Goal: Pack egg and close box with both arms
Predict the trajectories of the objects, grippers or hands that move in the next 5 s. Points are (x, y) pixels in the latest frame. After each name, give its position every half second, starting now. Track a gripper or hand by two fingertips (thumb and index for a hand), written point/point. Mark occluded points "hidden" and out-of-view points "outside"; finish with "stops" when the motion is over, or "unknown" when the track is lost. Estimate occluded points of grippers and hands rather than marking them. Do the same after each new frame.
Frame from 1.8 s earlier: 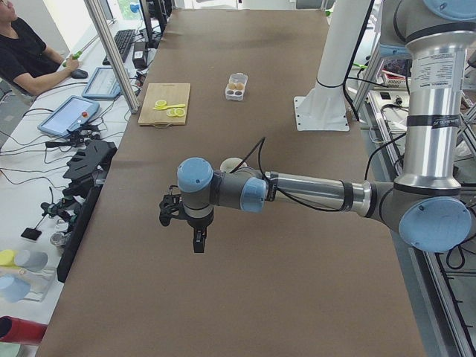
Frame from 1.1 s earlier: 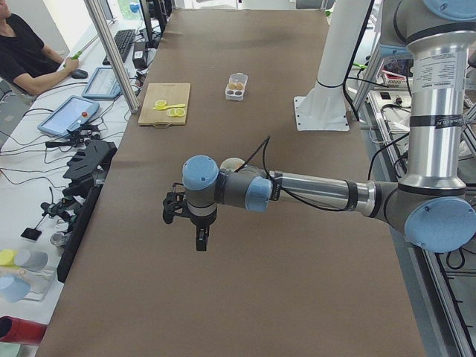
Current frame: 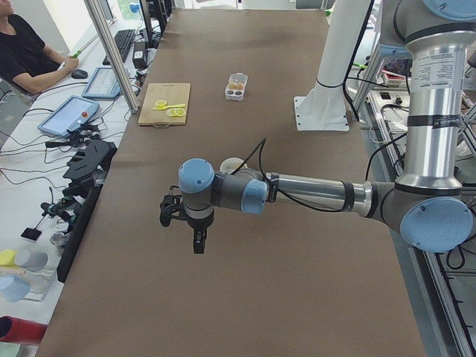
robot's left gripper: (201, 249)/(204, 224) (201, 249)/(204, 224) (201, 249)/(204, 223) (196, 244)/(200, 218) (192, 232)/(195, 207) (196, 211)/(197, 188) (198, 199)/(196, 178) (206, 189)/(203, 169) (216, 180)/(211, 161) (225, 171)/(220, 154) (231, 166)/(229, 154)
robot's right gripper: (241, 4)/outside (241, 4)/outside (241, 4)/outside (240, 3)/outside (240, 3)/outside (240, 2)/outside (237, 4)/outside (232, 12)/(232, 7) (230, 22)/(232, 16) (231, 29)/(233, 23) (231, 31)/(233, 25)

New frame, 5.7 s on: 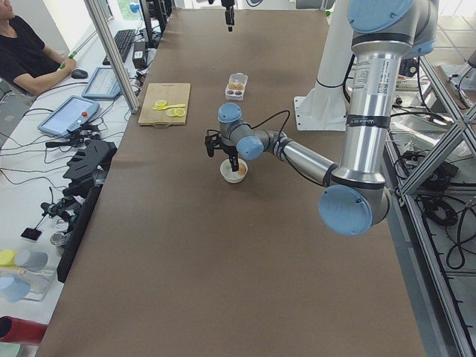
hand on the left: (68, 58)/(74, 60) (72, 62)/(79, 65) (76, 66)/(84, 70) (80, 69)/(88, 74) (82, 68)/(90, 72) stops

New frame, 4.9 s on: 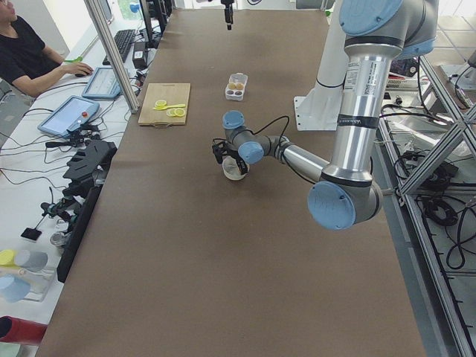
brown egg: (242, 168) (242, 169) (239, 165) (231, 151) (224, 136) (221, 120) (221, 111) hidden hidden hidden hidden
robot's left gripper: (243, 174)/(239, 164) (243, 174)/(239, 164) (239, 174)/(235, 164) (232, 168)/(228, 157) (226, 148)/(221, 137) (223, 121)/(217, 111) (226, 111)/(220, 100) (234, 98)/(229, 88) (237, 84)/(232, 74) (234, 89)/(229, 78) (235, 93)/(230, 83)

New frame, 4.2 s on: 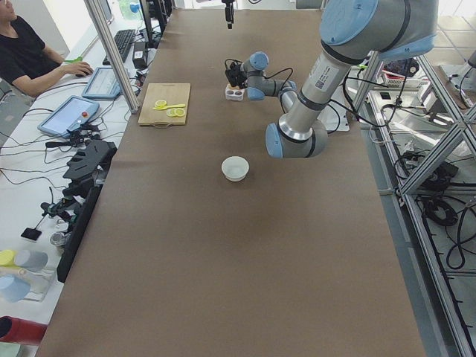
robot's left gripper: (235, 85)/(231, 74) (234, 90)/(229, 80) (236, 93)/(231, 83) (237, 92)/(232, 82) (237, 92)/(231, 80) (237, 93)/(230, 78) (237, 91)/(230, 76) (227, 86)/(225, 81) (215, 85)/(215, 85) (211, 92)/(211, 92) (208, 95)/(208, 95)
robot's right gripper: (231, 30)/(232, 25) (231, 30)/(232, 25) (231, 30)/(232, 25) (230, 30)/(232, 25) (231, 30)/(232, 25) (231, 30)/(232, 25) (231, 30)/(232, 25) (231, 30)/(232, 25) (229, 30)/(230, 25) (215, 41)/(217, 38) (208, 60)/(212, 57)

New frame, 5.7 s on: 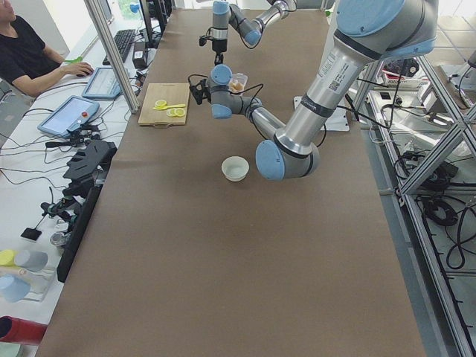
robot's left gripper: (205, 97)/(205, 97) (205, 97)/(205, 97) (205, 98)/(205, 98) (205, 98)/(205, 98) (205, 98)/(205, 98) (205, 99)/(205, 99) (205, 99)/(205, 99) (205, 99)/(205, 99) (205, 101)/(205, 101) (209, 100)/(209, 100) (219, 102)/(218, 100)
robot's right gripper: (219, 78)/(219, 78) (221, 84)/(221, 84) (221, 85)/(221, 85) (224, 88)/(224, 88) (225, 90)/(225, 90) (225, 90)/(225, 90) (219, 83)/(219, 83) (215, 68)/(215, 68) (220, 64)/(220, 64) (226, 65)/(226, 65) (228, 65)/(228, 63)

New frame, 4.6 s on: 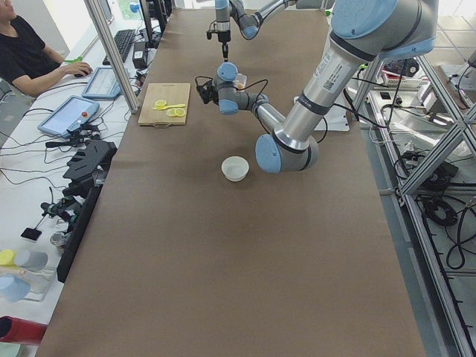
robot's left gripper: (210, 100)/(210, 100) (222, 103)/(220, 100) (232, 100)/(232, 100) (230, 100)/(230, 100) stops
robot's right gripper: (226, 65)/(226, 65) (228, 64)/(228, 63) (228, 63)/(228, 59) (228, 62)/(228, 59) (229, 63)/(230, 60) (233, 66)/(234, 63) (238, 69)/(238, 68) (239, 71)/(238, 71) (239, 75)/(239, 74) stops

